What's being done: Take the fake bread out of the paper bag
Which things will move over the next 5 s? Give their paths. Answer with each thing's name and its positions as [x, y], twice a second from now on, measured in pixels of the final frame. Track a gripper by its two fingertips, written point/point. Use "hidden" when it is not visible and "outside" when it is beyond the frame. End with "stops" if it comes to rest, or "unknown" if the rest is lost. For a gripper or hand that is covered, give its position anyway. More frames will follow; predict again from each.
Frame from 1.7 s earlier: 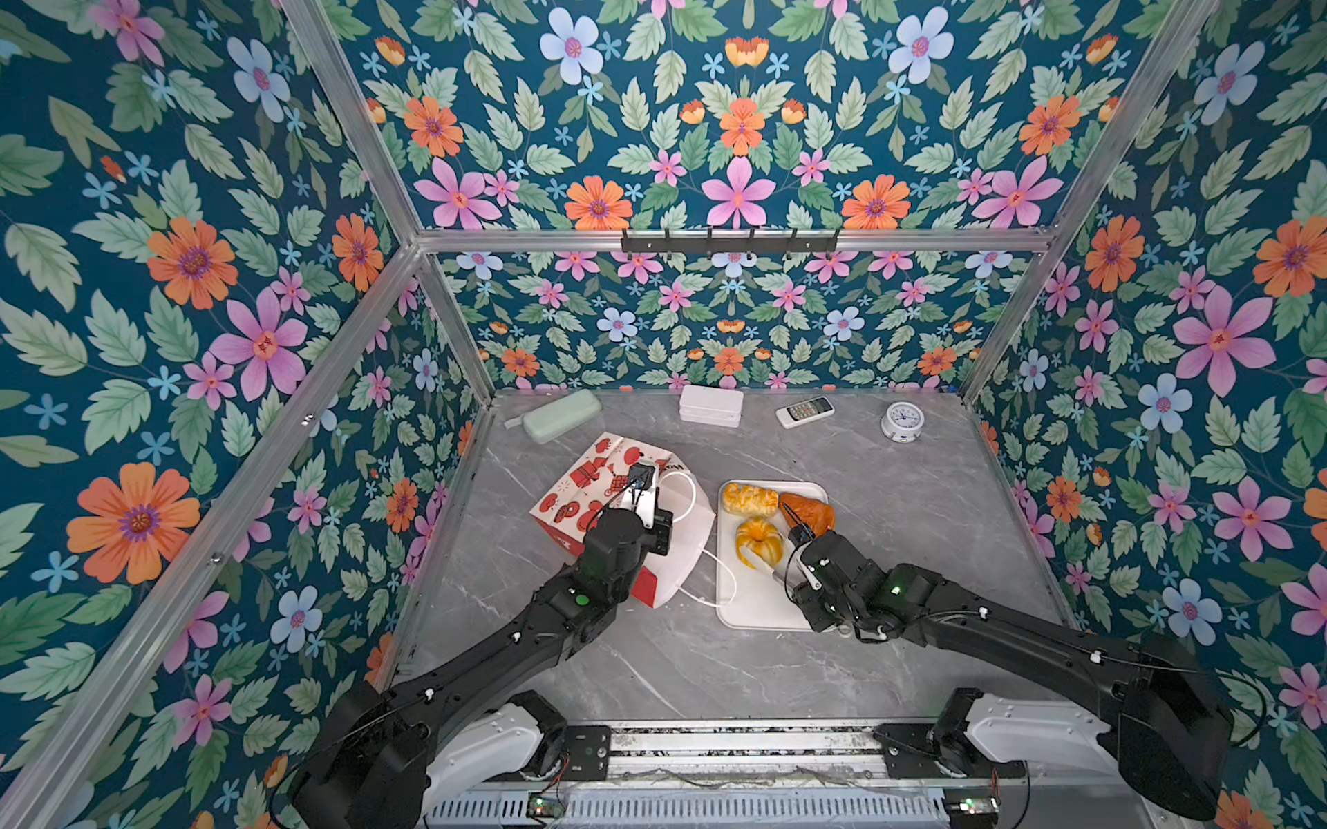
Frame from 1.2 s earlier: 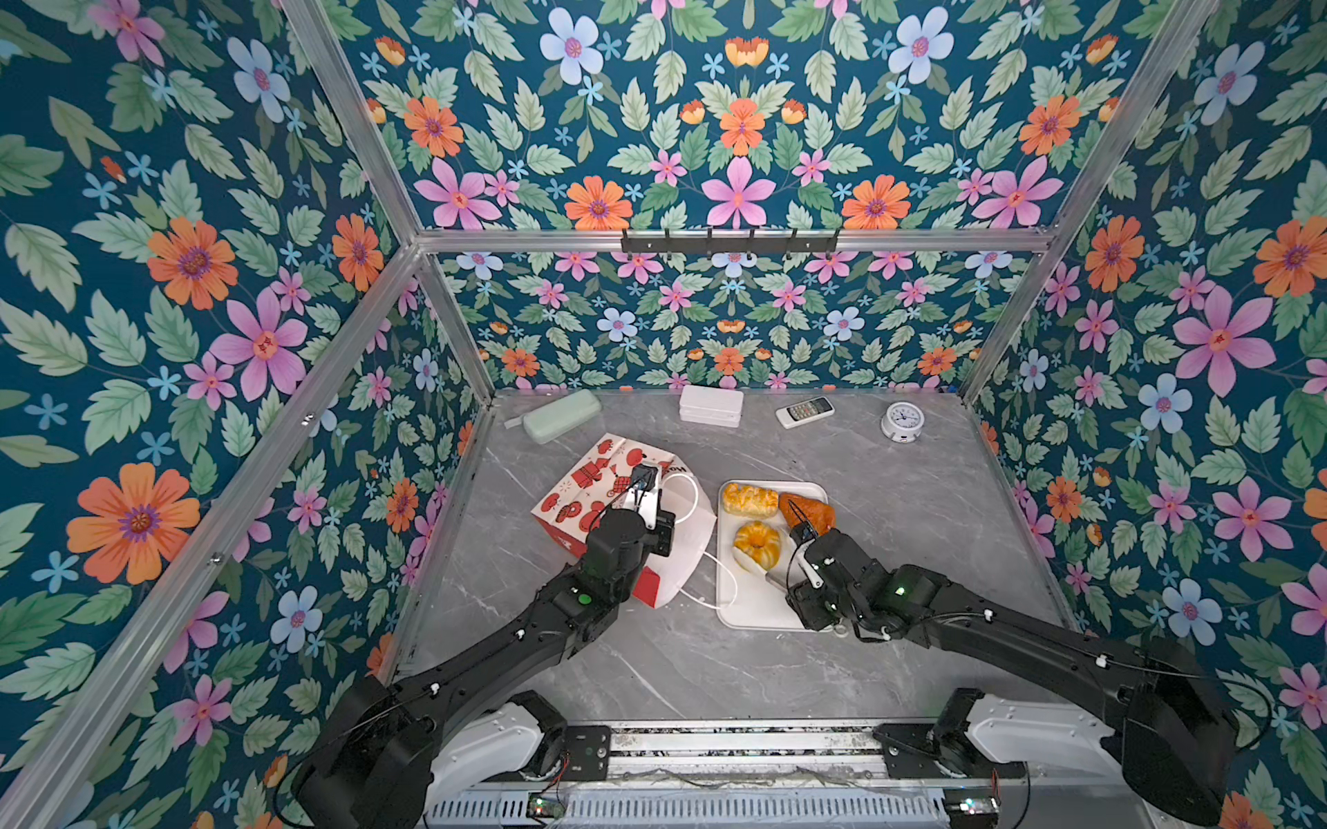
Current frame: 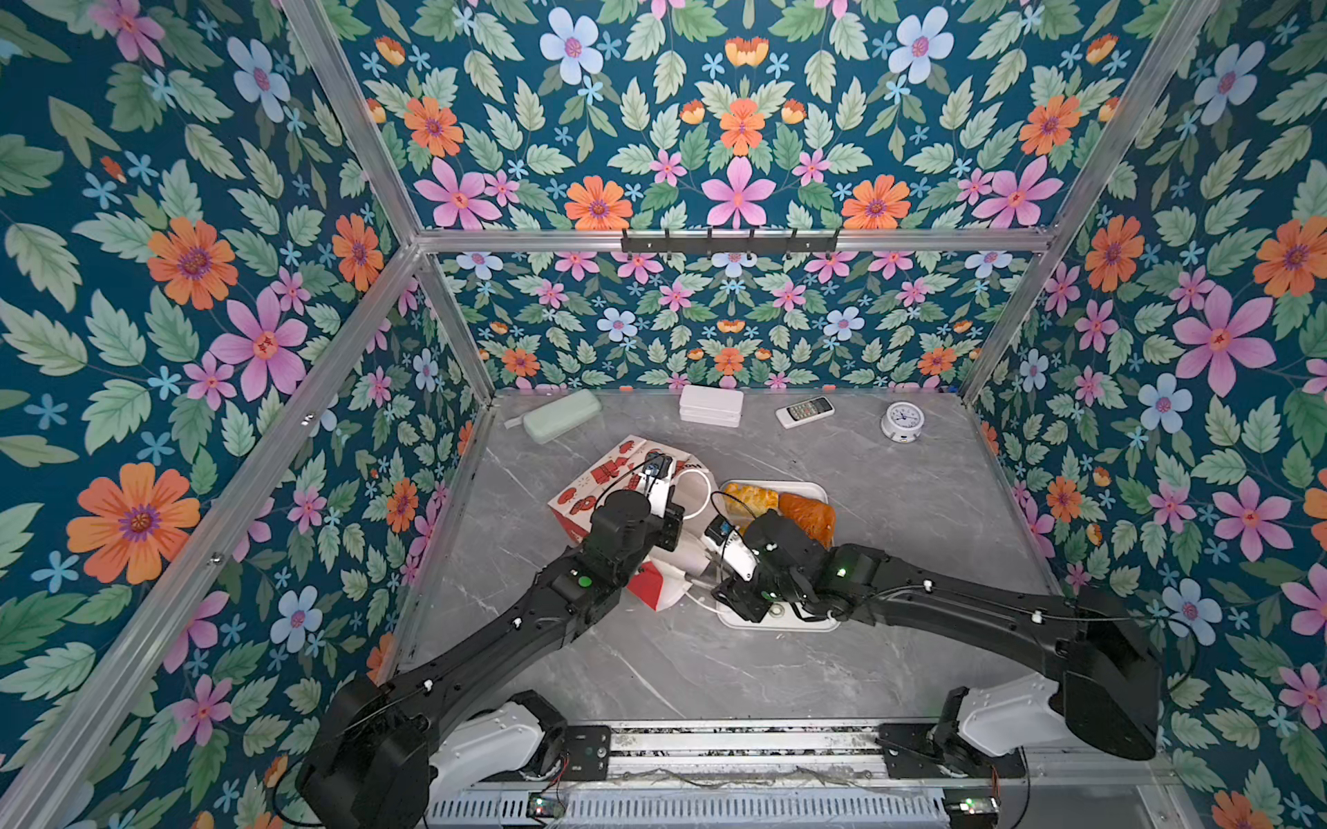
white-tipped metal tongs: [684, 566] [667, 553] [652, 543] [643, 537] [647, 539] [666, 553] [683, 560] [689, 551] [690, 548] [694, 542] [697, 535]
right gripper: [713, 595]/[726, 576] [697, 580]/[708, 562] [683, 567]/[694, 551] [674, 560]/[684, 545] [678, 562]/[688, 547] [693, 576]/[703, 560] [704, 580]/[714, 562] [696, 565]/[706, 553] [693, 557]/[703, 546] [693, 550]/[705, 538] [690, 543]/[705, 531]

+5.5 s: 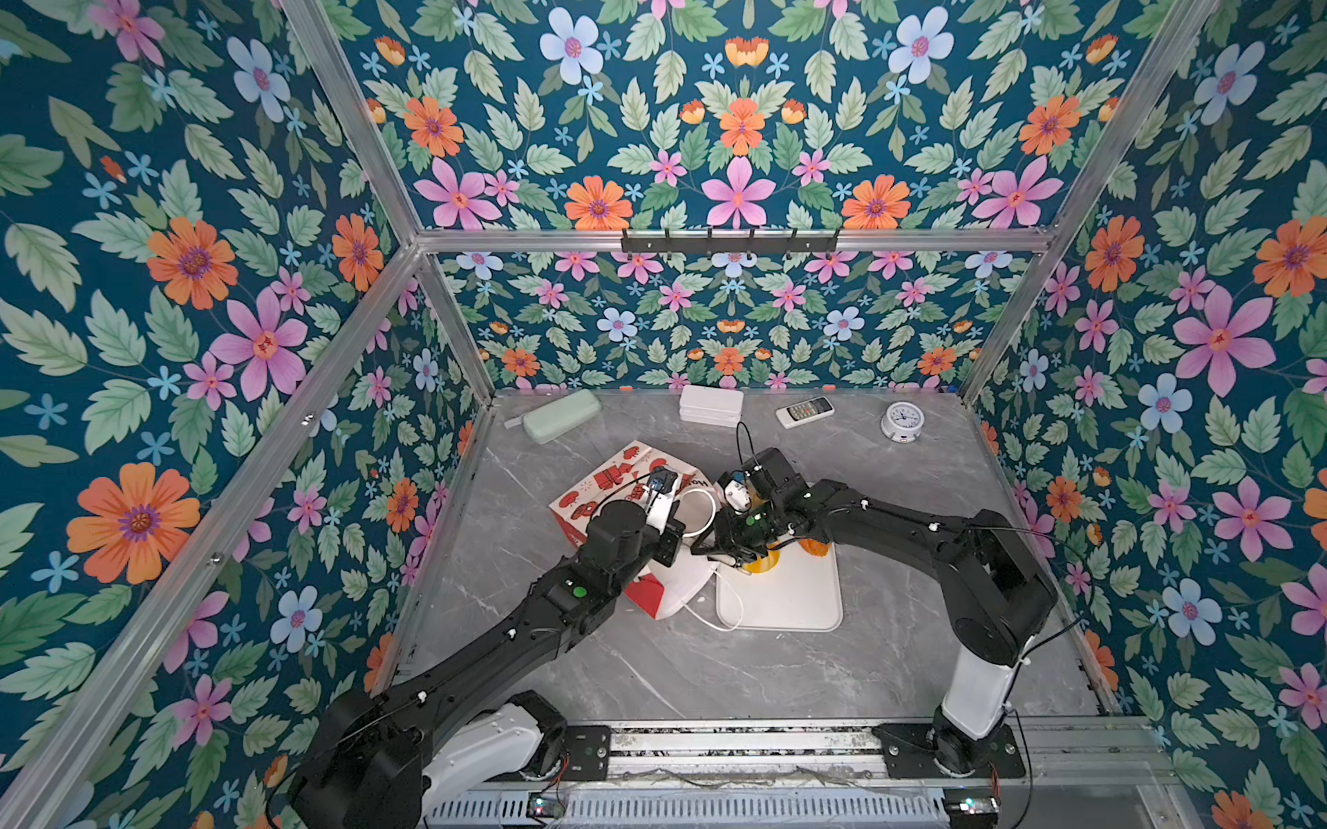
white-tipped metal tongs: [693, 539] [689, 536] [686, 535] [698, 541] [733, 559] [770, 581] [812, 607] [856, 635] [863, 644] [863, 621] [777, 585]
fake bagel: hidden hidden hidden hidden hidden [711, 543] [742, 556] [794, 578] [808, 589] stops
right gripper: [690, 549]/[703, 537] [689, 545]/[702, 534] [688, 543]/[701, 533] [698, 549]/[711, 538] [728, 569]/[741, 555] [765, 591]/[779, 577] [807, 620]/[822, 604] [850, 651]/[864, 634] [855, 657]/[875, 639] [854, 632]/[875, 615] [770, 601]/[788, 583]

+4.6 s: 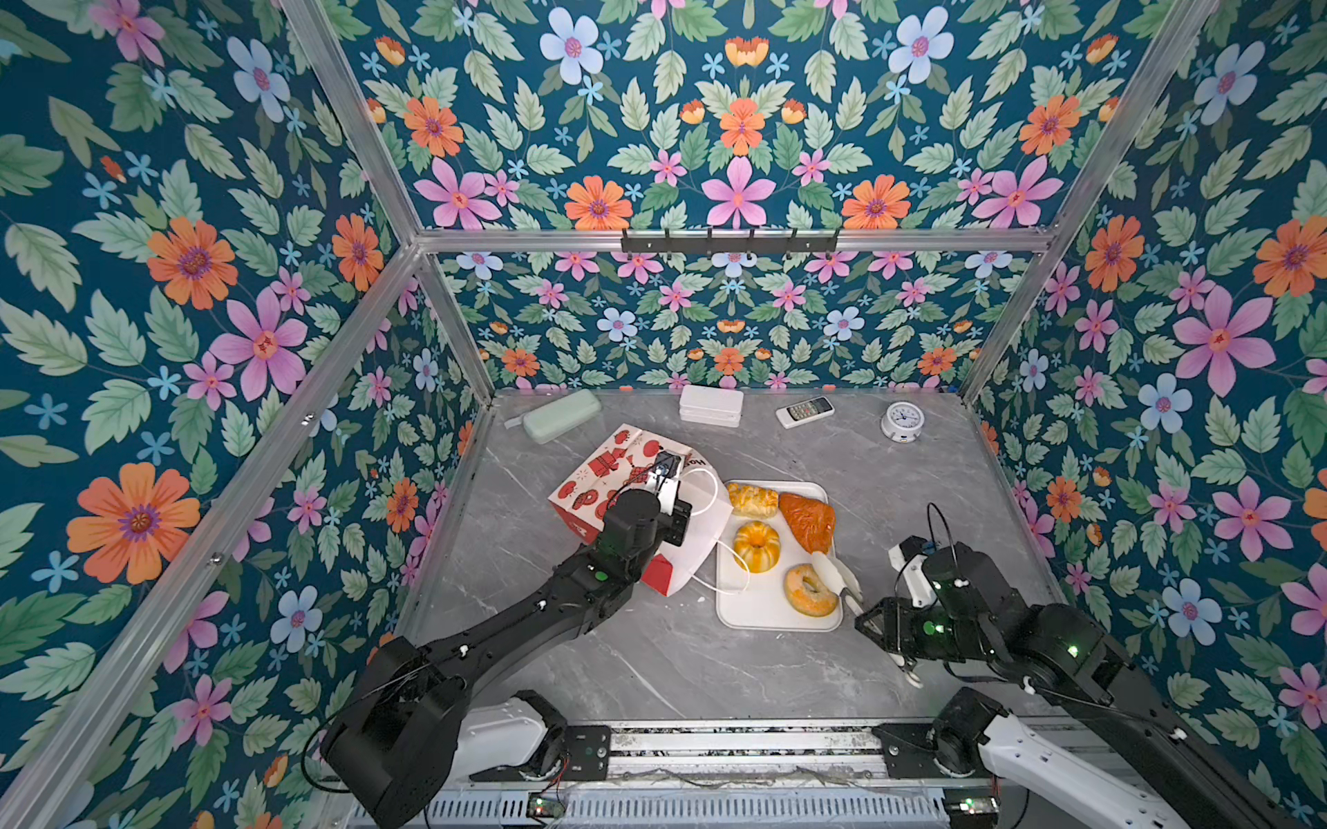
red and white paper bag: [637, 506] [643, 509] [650, 496] [655, 484] [655, 481] [659, 476] [655, 483] [655, 502] [655, 510] stops
white-tipped metal tongs: [863, 616] [755, 578] [720, 561] [717, 556] [717, 550] [714, 544] [713, 545] [737, 554] [751, 547] stops
left gripper: [676, 499]/[686, 506] [678, 494]/[688, 501] [703, 468]/[712, 475] [732, 450]/[740, 456] [742, 442]/[750, 448] [751, 438]/[759, 444] [749, 450]/[757, 456] [723, 484]/[731, 490] [716, 499]/[724, 506] stops
right gripper: [854, 626]/[875, 609] [749, 595]/[766, 577] [708, 571]/[723, 552] [703, 559]/[718, 544] [699, 550]/[714, 538] [694, 544]/[708, 533] [695, 547]/[709, 535] [727, 561]/[742, 547] [741, 560]/[754, 544] stops

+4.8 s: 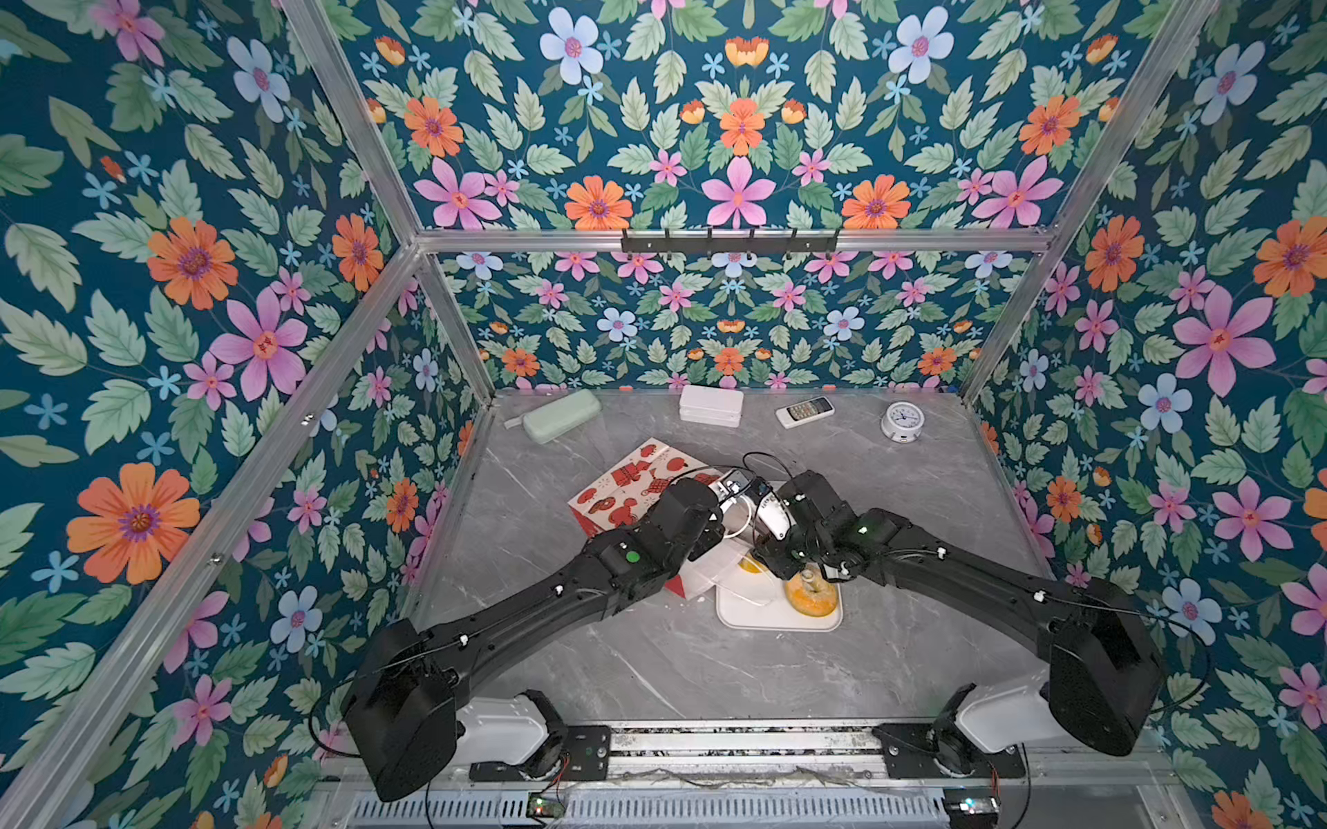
red and white paper bag: [655, 514] [655, 514] [655, 514] [658, 514] [661, 516] [661, 516] [658, 514] [659, 511] [654, 505] [640, 498] [623, 492]
white-tipped metal tongs: [761, 547] [745, 541] [730, 535] [740, 544] [759, 553] [759, 553] [743, 545] [758, 551] [782, 562] [811, 574] [837, 582]
fake croissant: hidden hidden hidden hidden hidden hidden hidden hidden [711, 526] [723, 523] [743, 517]
left gripper: [713, 508]/[721, 514] [712, 508]/[720, 514] [711, 508]/[719, 514] [714, 508]/[722, 514] [717, 510]/[725, 516] [716, 510]/[724, 516] [714, 508]/[722, 514] [715, 505]/[723, 511] [711, 496]/[719, 502] [698, 480]/[707, 487] [681, 465]/[690, 471]
right gripper: [751, 558]/[765, 543] [741, 553]/[755, 539] [732, 549]/[744, 535] [737, 560]/[750, 544] [750, 563]/[764, 548] [749, 562]/[763, 547] [739, 558]/[753, 544] [755, 564]/[768, 549] [779, 573]/[792, 560] [809, 586]/[821, 574] [835, 595]/[849, 582]

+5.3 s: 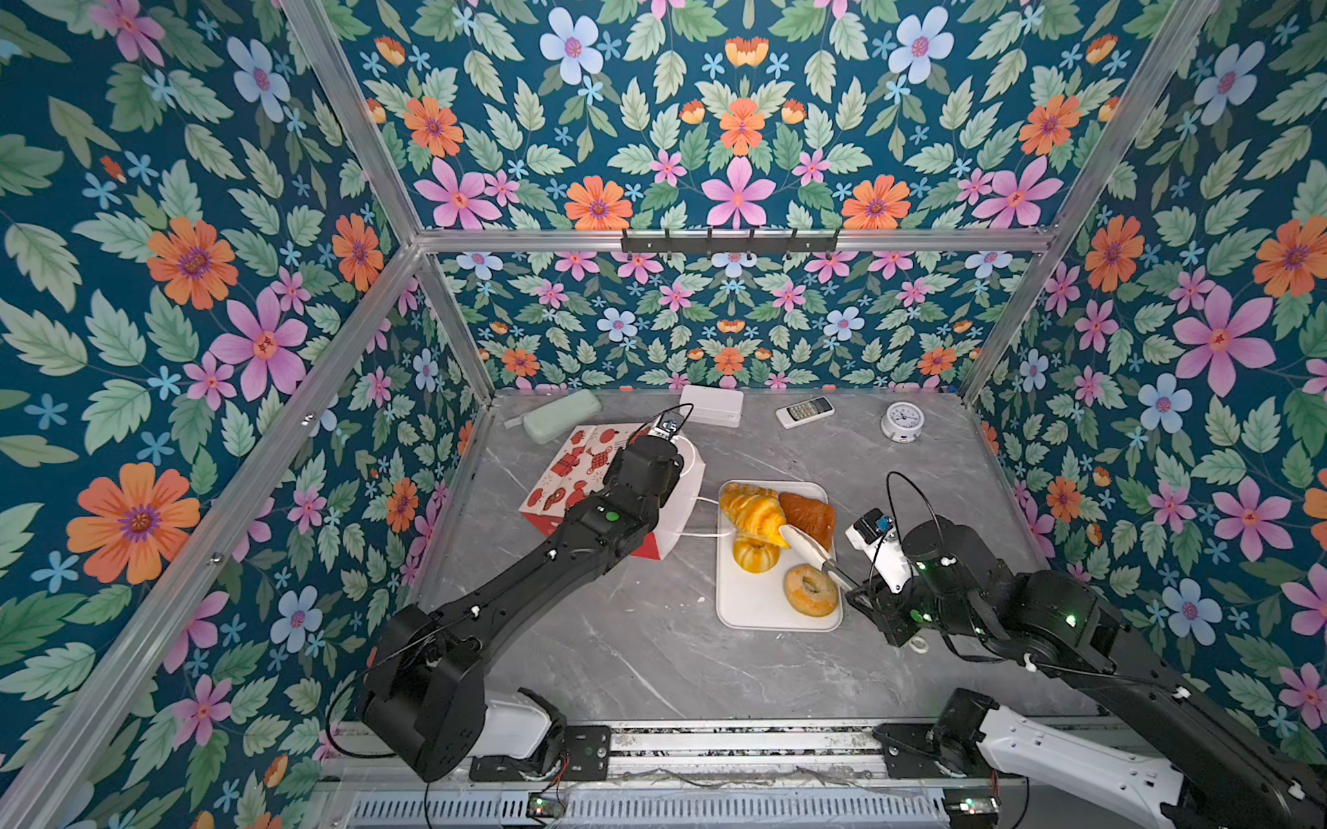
red and white paper bag: [612, 487] [599, 479] [599, 475] [599, 475] [600, 475] [602, 474] [609, 470] [628, 466] [649, 460] [672, 455] [692, 463]
white-tipped metal tongs: [850, 584] [856, 604] [851, 631] [835, 638] [833, 645] [840, 633] [873, 581] [912, 553] [898, 550] [885, 547] [885, 547]
fake croissant: [755, 514] [762, 534] [759, 573] [752, 584] stops
left gripper: [670, 456]/[678, 462] [650, 449]/[658, 455] [640, 448]/[649, 454] [639, 448]/[647, 454] [639, 448]/[647, 454] [638, 447]/[646, 453] [637, 445]/[645, 451] [639, 439]/[647, 446] [642, 433]/[651, 438] [646, 426]/[657, 431] [654, 422]/[664, 427]
right gripper: [848, 599]/[863, 584] [852, 616]/[866, 602] [842, 641]/[858, 625] [826, 648]/[843, 632] [824, 657]/[845, 638] [832, 648]/[854, 629] [864, 595]/[886, 586] [894, 558]/[919, 551] [888, 555]/[910, 542] [882, 553]/[901, 534] [876, 551]/[895, 528]

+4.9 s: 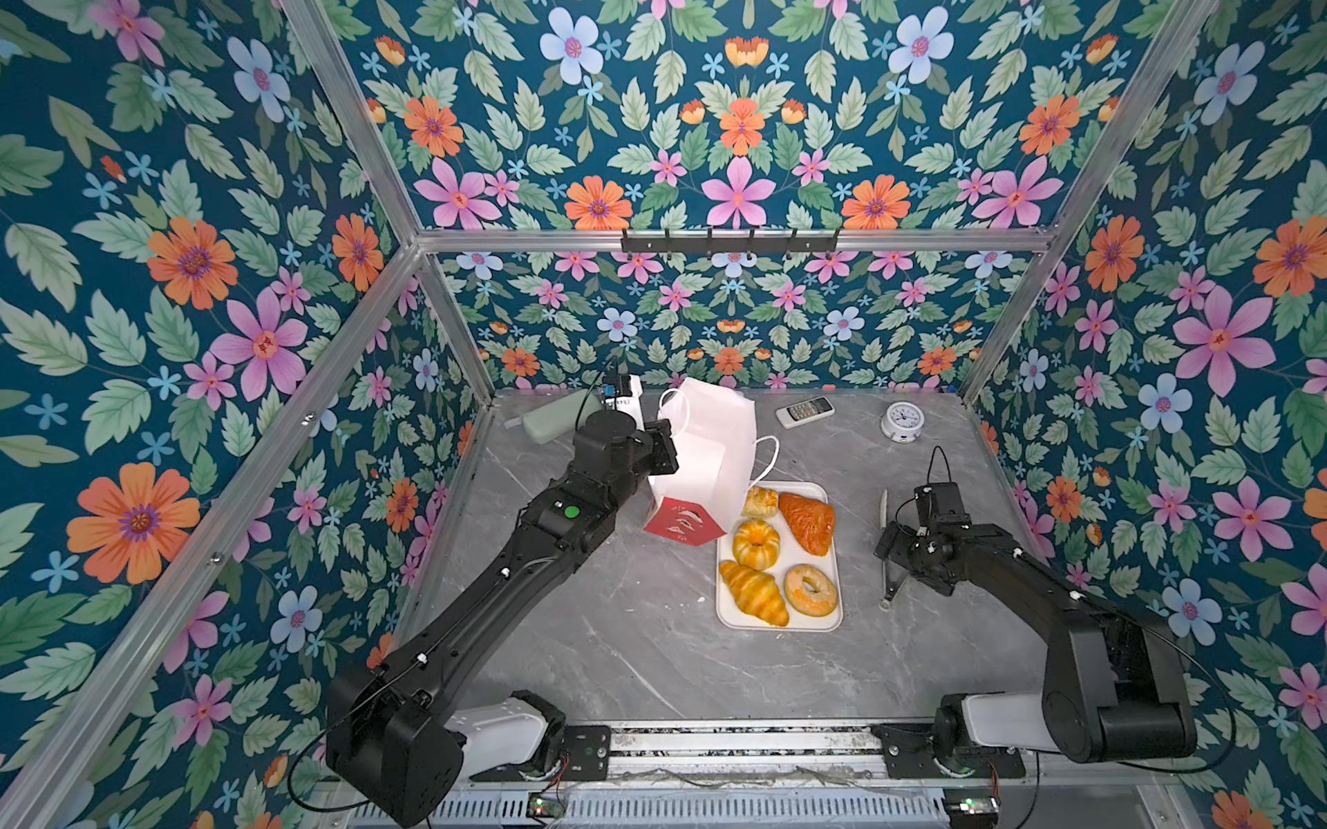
red and white paper bag: [697, 462] [665, 467] [652, 473] [646, 483] [629, 490] [610, 493] stops
left gripper: [657, 423]/[668, 427] [632, 420]/[642, 424] [627, 410]/[638, 414] [617, 419]/[628, 423] [601, 427]/[611, 433] [585, 433]/[595, 439] stops
right gripper: [877, 551]/[896, 528] [870, 551]/[889, 527] [859, 553]/[876, 528] [855, 545]/[871, 520] [817, 520]/[832, 517] [758, 489]/[773, 511] [693, 460]/[706, 478] [664, 461]/[680, 477] [663, 479]/[679, 493] [662, 479]/[669, 487] [666, 475]/[670, 481]

